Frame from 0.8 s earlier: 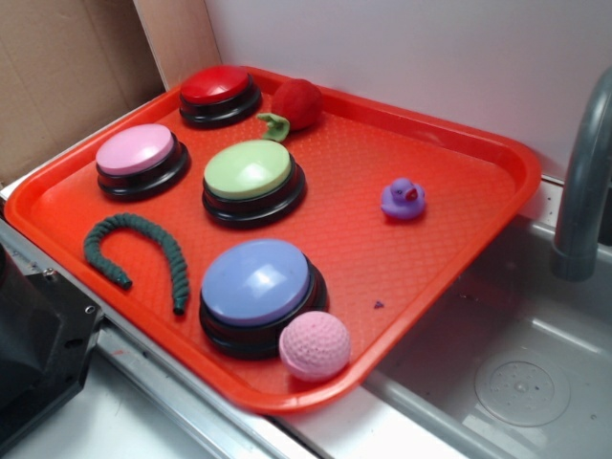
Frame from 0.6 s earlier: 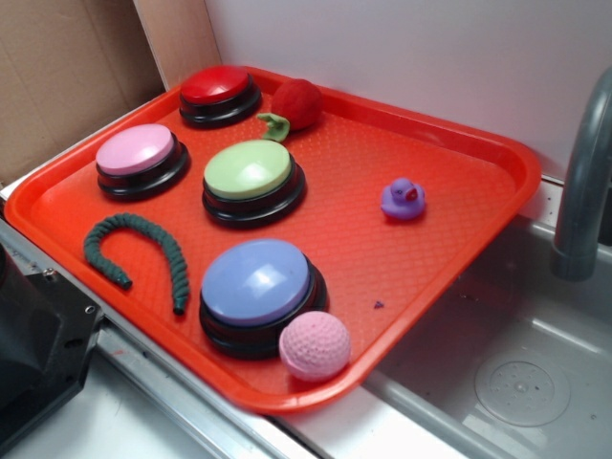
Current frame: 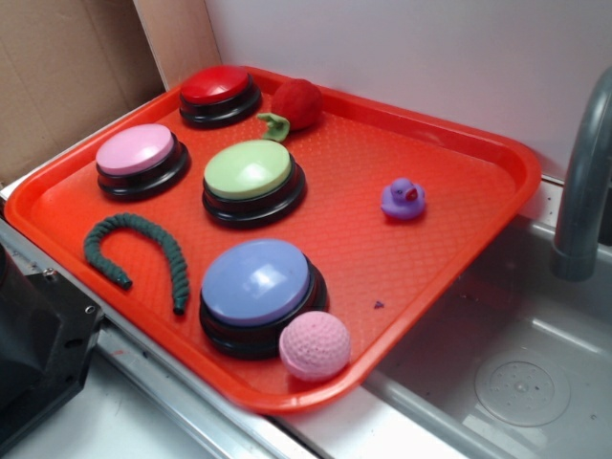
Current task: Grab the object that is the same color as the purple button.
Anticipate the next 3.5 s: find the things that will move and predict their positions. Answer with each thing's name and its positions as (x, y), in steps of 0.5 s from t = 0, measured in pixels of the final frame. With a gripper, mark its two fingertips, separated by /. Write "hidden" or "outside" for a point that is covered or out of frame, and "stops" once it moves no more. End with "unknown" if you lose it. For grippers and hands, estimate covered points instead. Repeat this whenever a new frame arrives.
purple rubber duck: (404, 199) (404, 199) (404, 199) (404, 199) (404, 199) (398, 191) (388, 179) (381, 169)
robot's right gripper: outside outside/(260, 11) (372, 43)/(375, 101) (377, 87)/(384, 143) (391, 146)/(397, 200) (399, 174)/(407, 229) (391, 190)/(402, 227) (360, 136)/(376, 167)

